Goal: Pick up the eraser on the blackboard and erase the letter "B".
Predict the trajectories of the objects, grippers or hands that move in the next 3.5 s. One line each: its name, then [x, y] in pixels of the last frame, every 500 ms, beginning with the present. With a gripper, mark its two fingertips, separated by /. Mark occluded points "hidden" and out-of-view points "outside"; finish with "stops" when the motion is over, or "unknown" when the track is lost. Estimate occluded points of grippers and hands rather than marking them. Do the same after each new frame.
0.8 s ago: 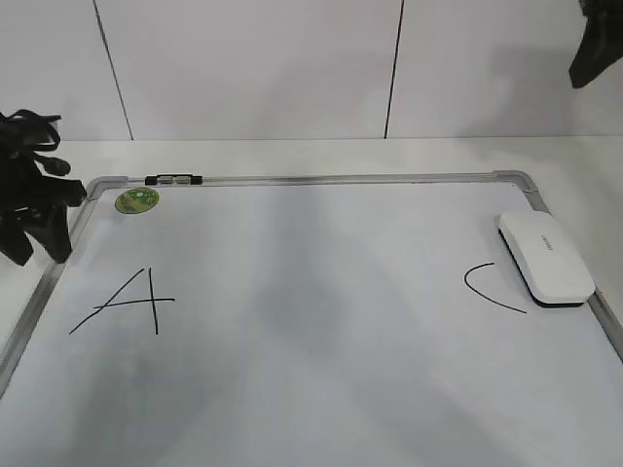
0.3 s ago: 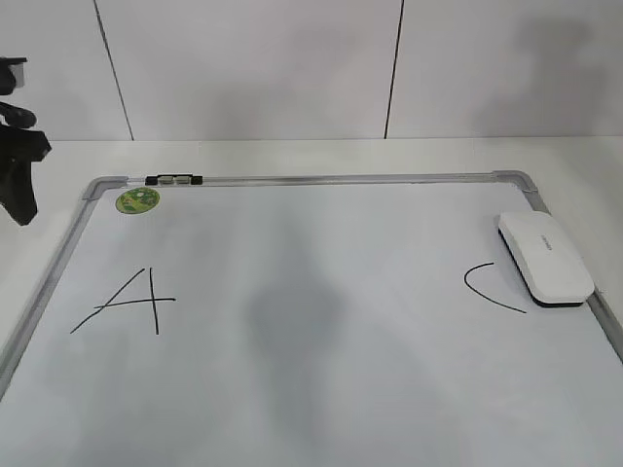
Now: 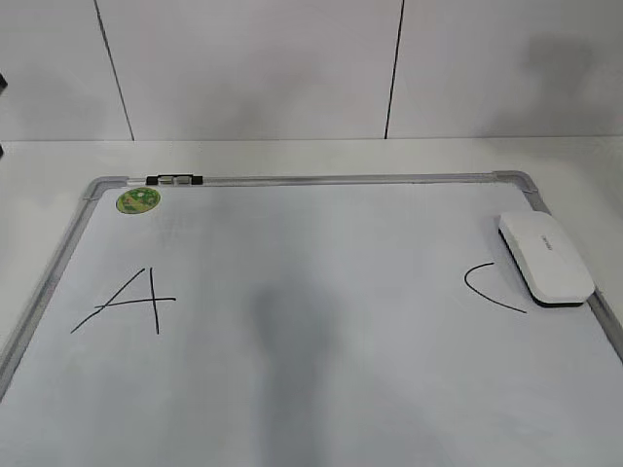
robot's left gripper: outside/[34, 144] outside outside stops

